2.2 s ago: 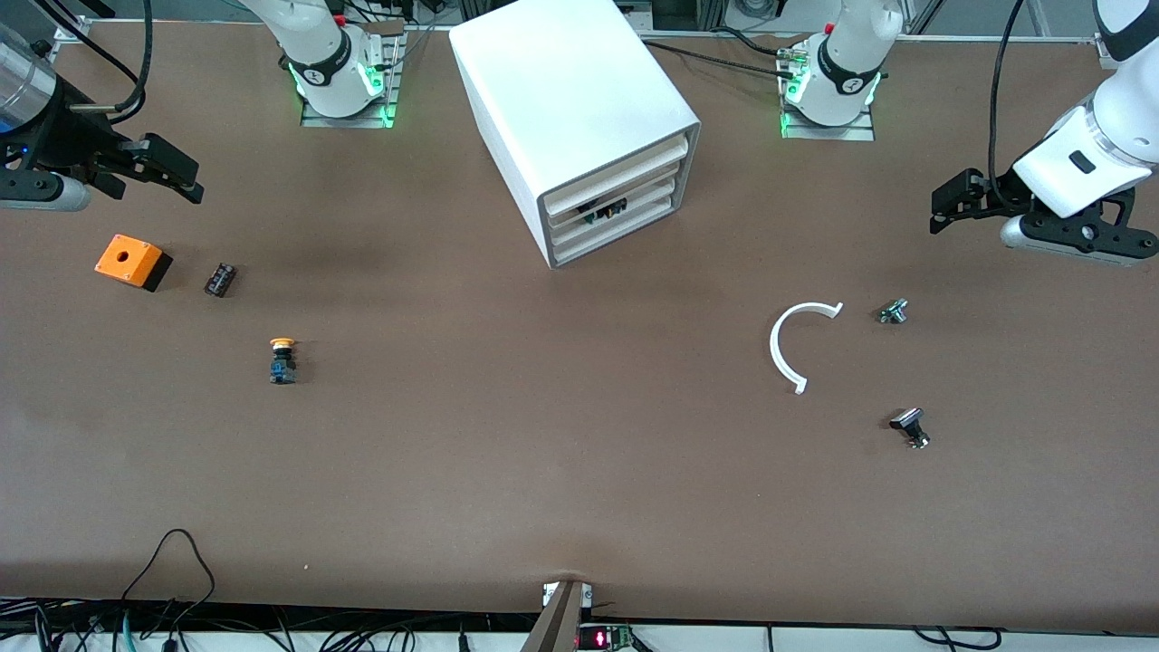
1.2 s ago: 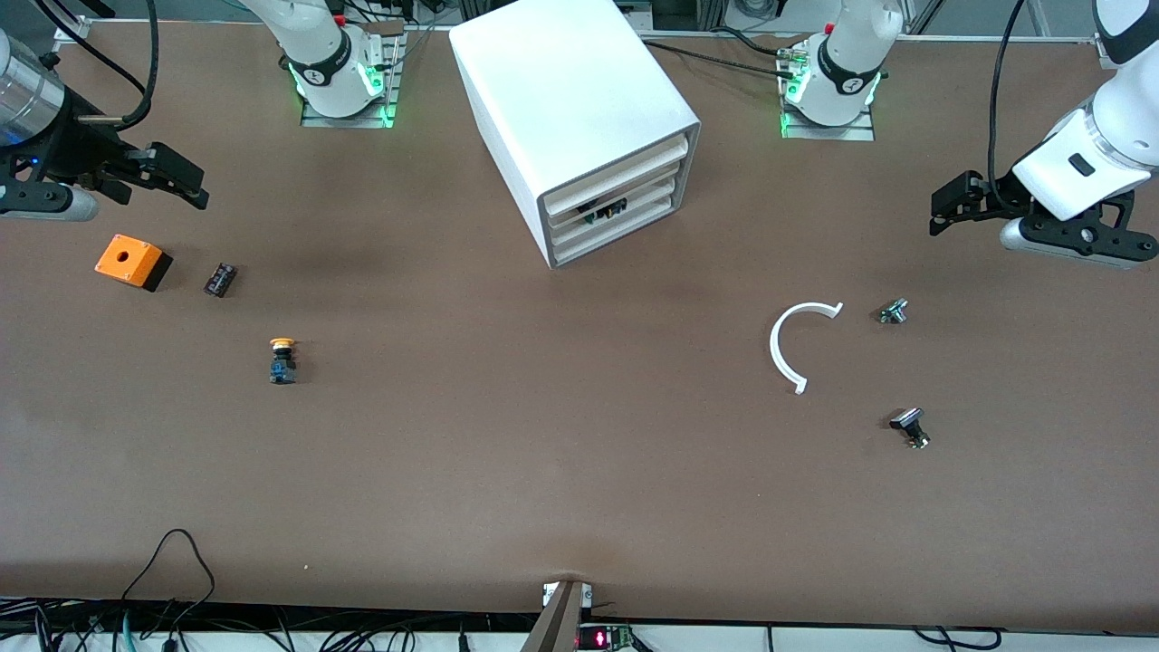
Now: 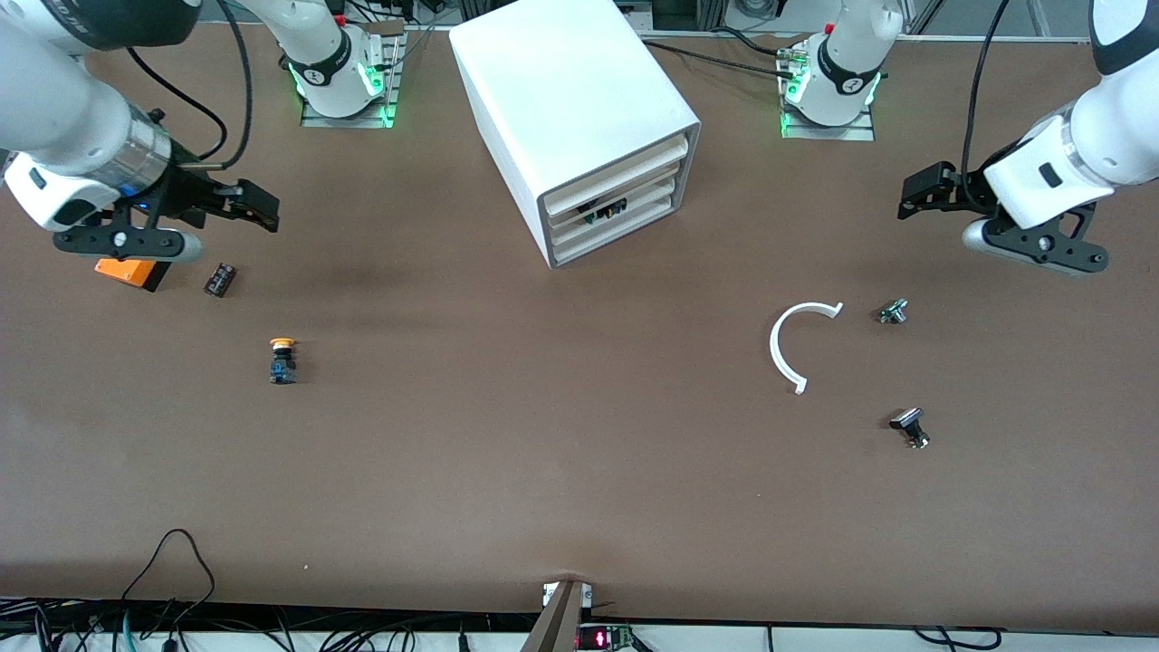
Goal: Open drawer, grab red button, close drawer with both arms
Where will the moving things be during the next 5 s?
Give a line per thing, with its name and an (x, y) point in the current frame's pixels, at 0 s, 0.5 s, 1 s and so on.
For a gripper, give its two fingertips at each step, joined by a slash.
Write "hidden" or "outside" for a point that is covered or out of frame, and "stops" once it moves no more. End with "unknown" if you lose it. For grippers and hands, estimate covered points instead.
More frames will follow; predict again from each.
white drawer: (592, 154) (592, 154) (592, 154) (592, 154) (592, 154) (592, 154) (592, 154) (592, 154) (593, 155) (595, 159) (625, 204)
robot's left gripper: (899, 212)/(964, 231) (828, 182)/(873, 216) (753, 225)/(769, 255) (692, 252)/(697, 279) (659, 231)/(658, 252) (657, 196)/(655, 215) (650, 185)/(650, 204) (644, 175)/(645, 193) (644, 167)/(644, 181) (645, 174)/(645, 178) (682, 222)/(682, 226)
robot's right gripper: (207, 223)/(274, 227) (258, 236)/(323, 243) (292, 243)/(355, 253) (339, 248)/(401, 259) (373, 254)/(433, 268) (387, 253)/(447, 267) (387, 253)/(447, 268) (387, 253)/(447, 268) (387, 253)/(447, 268) (388, 253)/(448, 268) (436, 264)/(495, 282)

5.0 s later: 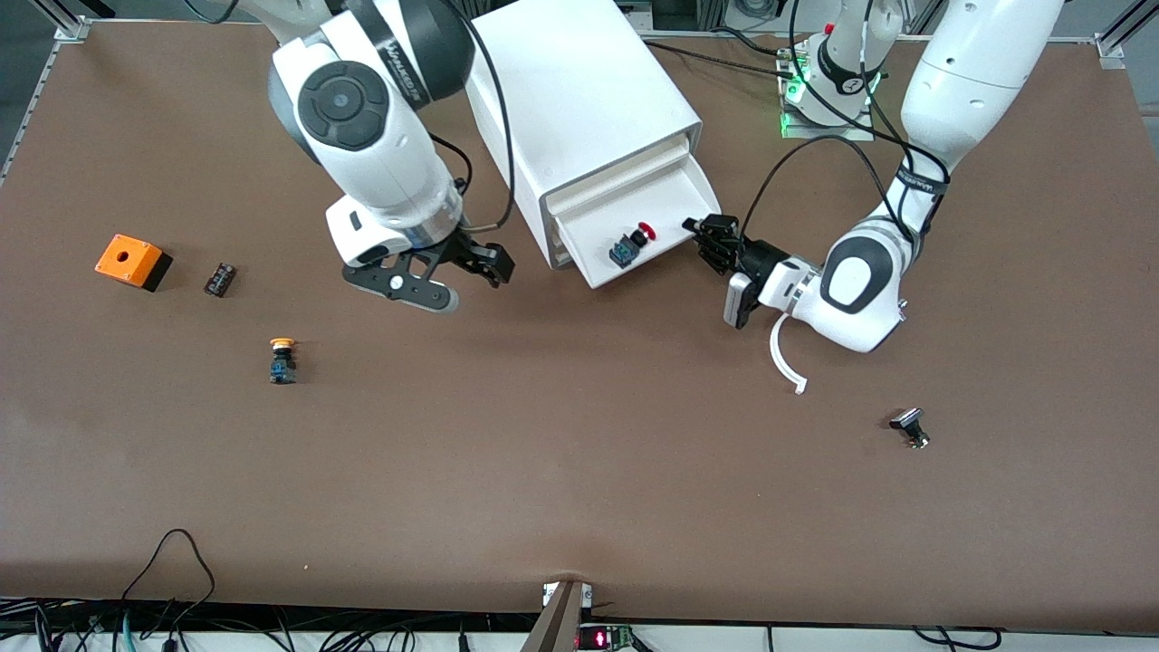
white drawer: (625, 203) (637, 224) stops
red push button: (630, 246) (643, 268) (643, 268) (643, 268) (643, 268) (643, 268) (643, 268) (642, 265) (600, 280) (535, 306) (451, 341)
robot's left gripper: (682, 221)/(681, 225) (695, 242)/(694, 247) (723, 236)/(719, 266) (759, 250)/(770, 283) (809, 265)/(840, 300) (820, 276)/(867, 307) (823, 297)/(876, 322) (821, 316)/(880, 326) (818, 328)/(878, 334) (811, 346)/(869, 347) (757, 373)/(808, 356)
robot's right gripper: (434, 263)/(493, 282) (492, 288)/(549, 307) (556, 285)/(607, 310) (602, 273)/(646, 302) (620, 263)/(661, 292) (619, 254)/(661, 283) (622, 255)/(659, 281) (627, 261)/(645, 274) (621, 265)/(639, 278) (549, 294)/(571, 306) (436, 330)/(462, 335)

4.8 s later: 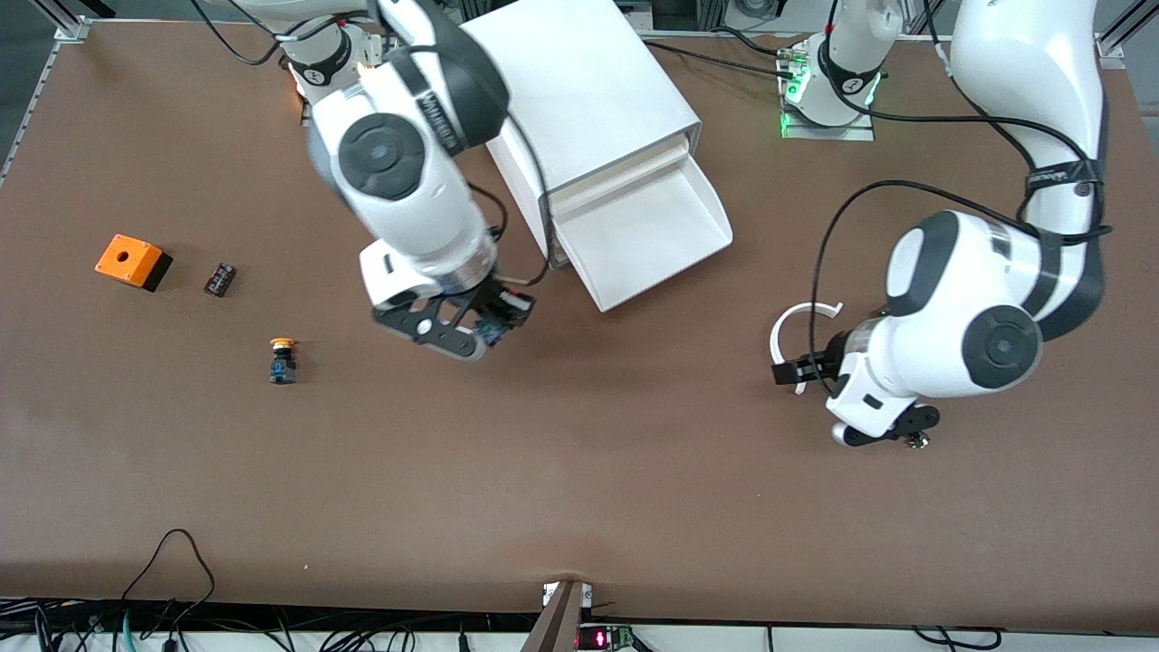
white drawer: (637, 225) (637, 225) (637, 225) (619, 197) (597, 162) (592, 154) stops
red push button: (493, 326) (403, 358) (354, 385) (333, 389) (337, 375) stops
robot's left gripper: (779, 370)/(833, 357) (713, 345)/(760, 323) (674, 308)/(721, 287) (636, 262)/(685, 248) (609, 225)/(656, 210) (602, 215)/(649, 200) (615, 230)/(663, 214) (687, 282)/(741, 272) (774, 306)/(835, 313) (901, 276)/(967, 291) (929, 238)/(998, 255)
robot's right gripper: (484, 314)/(508, 323) (393, 348)/(419, 349) (342, 380)/(366, 377) (314, 391)/(336, 387) (324, 374)/(344, 371) (322, 373)/(342, 370) (307, 378)/(347, 371) (262, 384)/(314, 377) (207, 354)/(266, 347) (154, 309)/(221, 301) (129, 282)/(199, 276)

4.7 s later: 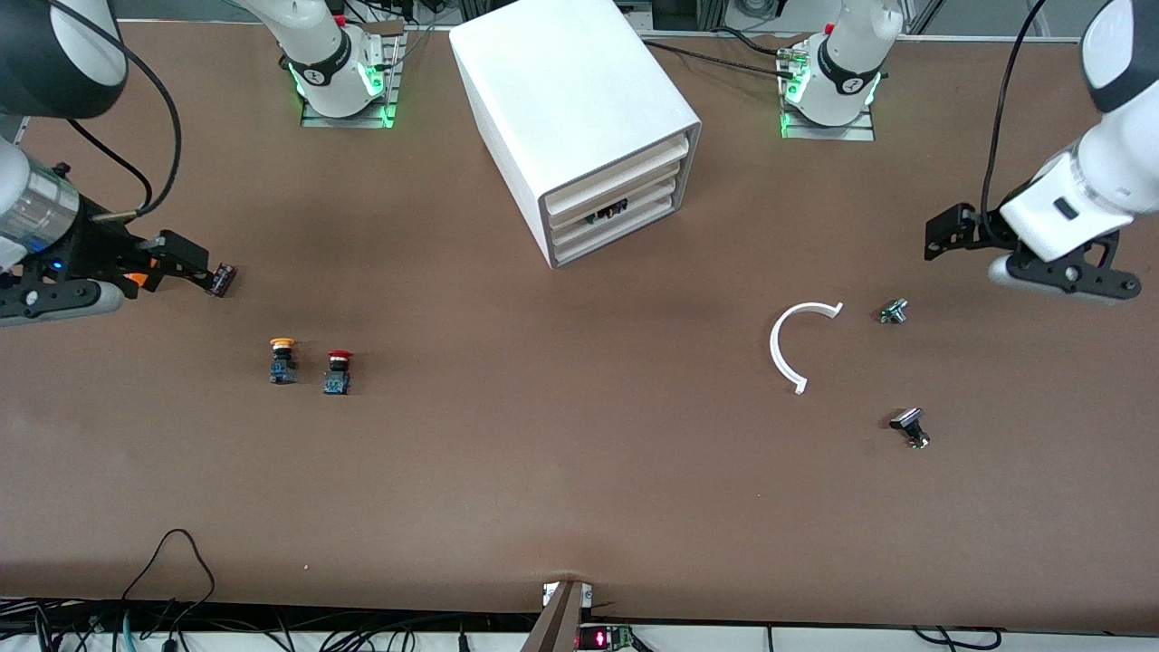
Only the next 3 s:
robot's right gripper: (138, 291)/(207, 283) (123, 273)/(195, 268) (103, 230)/(176, 230) (82, 195)/(161, 199) (88, 188)/(167, 192) stops

